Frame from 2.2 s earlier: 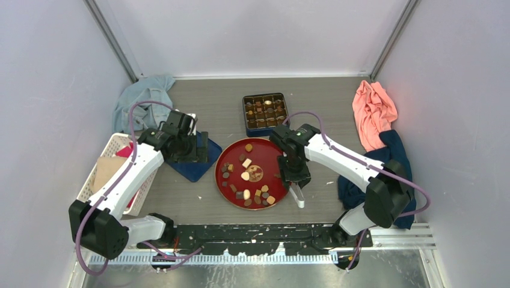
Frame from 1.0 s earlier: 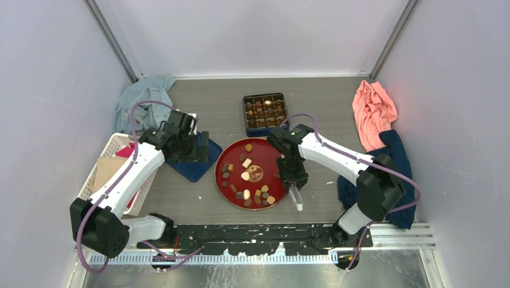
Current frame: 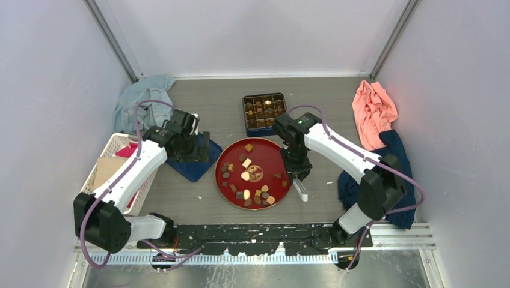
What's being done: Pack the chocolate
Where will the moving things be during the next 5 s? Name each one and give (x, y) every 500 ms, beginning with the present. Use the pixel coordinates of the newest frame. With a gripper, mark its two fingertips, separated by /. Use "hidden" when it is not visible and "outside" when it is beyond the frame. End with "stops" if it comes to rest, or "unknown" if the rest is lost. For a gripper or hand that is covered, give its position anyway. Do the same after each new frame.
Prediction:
metal tongs: (297, 185) (300, 194) (298, 196) (297, 198) (295, 201) (295, 203) (293, 198) (289, 185) (286, 187) stops
robot's right gripper: (292, 183)/(298, 182) (294, 194)/(301, 192) (290, 196)/(299, 193) (291, 196)/(301, 193) (290, 200)/(299, 197) (289, 203)/(298, 199) (289, 199)/(296, 196) (284, 182)/(291, 179) (281, 185)/(288, 183) (276, 188)/(285, 186) (278, 190)/(287, 188)

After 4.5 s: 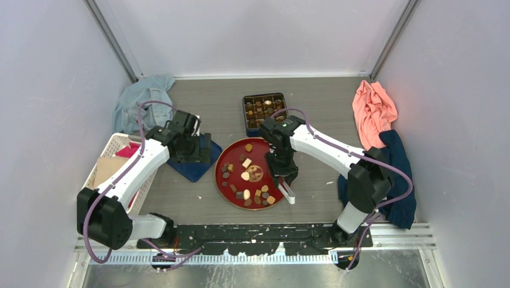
metal tongs: (283, 188) (283, 189) (284, 186) (283, 153) (274, 137) (272, 132) (271, 134) (269, 137) (269, 136) (269, 141) (273, 167)
robot's left gripper: (187, 162)/(209, 162) (188, 162)/(209, 162) (188, 162)/(209, 162) (188, 161)/(209, 160) (189, 157)/(210, 156) (192, 152)/(213, 152) stops
robot's right gripper: (277, 188)/(286, 186) (277, 190)/(287, 188) (279, 187)/(286, 184) (278, 150)/(286, 149) (268, 134)/(275, 133) (267, 130)/(274, 130) (265, 132)/(272, 132) (263, 135)/(270, 135) (262, 135)/(270, 135) (264, 132)/(268, 132) (268, 157)/(273, 156)

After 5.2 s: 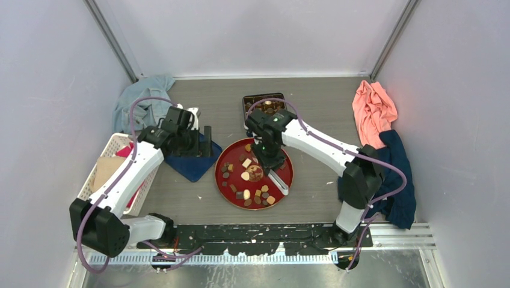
metal tongs: (274, 179) (277, 185) (275, 187) (272, 187) (268, 186) (265, 184) (268, 180) (278, 167) (288, 147) (284, 140) (285, 137)
robot's left gripper: (191, 154)/(212, 154) (187, 159)/(208, 159) (187, 160)/(208, 159) (187, 160)/(208, 159) (187, 161)/(209, 160) (187, 161)/(209, 159) (187, 160)/(208, 159) (188, 159)/(209, 158) (187, 158)/(209, 156) (186, 156)/(208, 155) (193, 145)/(214, 143)
robot's right gripper: (267, 174)/(272, 172) (269, 183)/(276, 178) (266, 185)/(274, 179) (264, 186)/(272, 180) (258, 184)/(265, 178) (257, 184)/(265, 177) (258, 181)/(263, 176) (276, 155)/(284, 153) (282, 143)/(290, 141) (279, 135)/(286, 134) (280, 133)/(288, 132)

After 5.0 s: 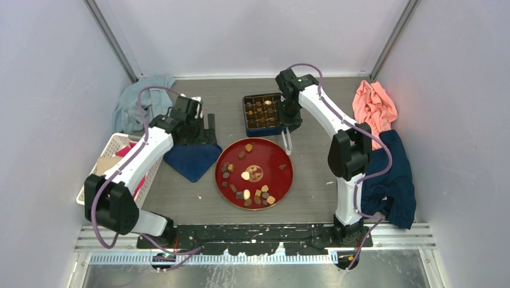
metal tongs: (285, 137) (282, 136) (280, 137) (279, 140) (278, 142) (279, 144) (279, 146) (279, 146) (280, 140) (279, 162) (279, 193)
robot's right gripper: (280, 133)/(288, 132) (277, 132)/(284, 133) (275, 133)/(282, 133) (273, 133)/(280, 134) (274, 137)/(281, 137) (274, 140)/(282, 140) (274, 140)/(282, 140) (274, 140)/(282, 140) (277, 134)/(281, 134) (273, 154)/(278, 153) (270, 188)/(275, 185)

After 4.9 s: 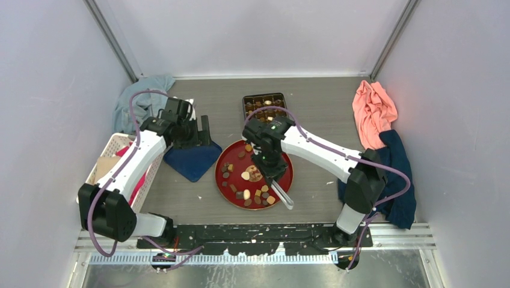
metal tongs: (278, 192) (277, 199) (274, 201) (270, 198) (267, 195) (273, 180) (286, 156) (291, 144) stops
robot's right gripper: (270, 186)/(275, 183) (269, 200)/(275, 195) (268, 200)/(275, 194) (260, 195)/(268, 189) (258, 194)/(266, 187) (260, 179)/(268, 173) (286, 141)/(296, 140) (284, 141)/(293, 140) stops

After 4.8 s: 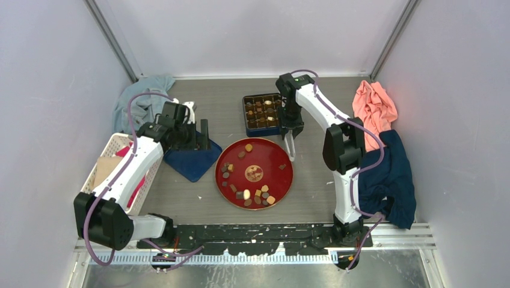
metal tongs: (289, 142) (288, 143) (288, 142) (287, 138) (287, 137) (287, 136) (287, 136) (280, 167) (272, 174) (265, 177) (263, 174)
robot's right gripper: (284, 139)/(292, 138) (283, 140)/(292, 139) (283, 139)/(291, 138) (281, 133)/(289, 133) (282, 135)/(291, 135) (281, 134)/(291, 134) (284, 126)/(289, 126) (272, 168)/(279, 165) (264, 175)/(272, 172) (258, 175)/(267, 171) (256, 166)/(265, 163)

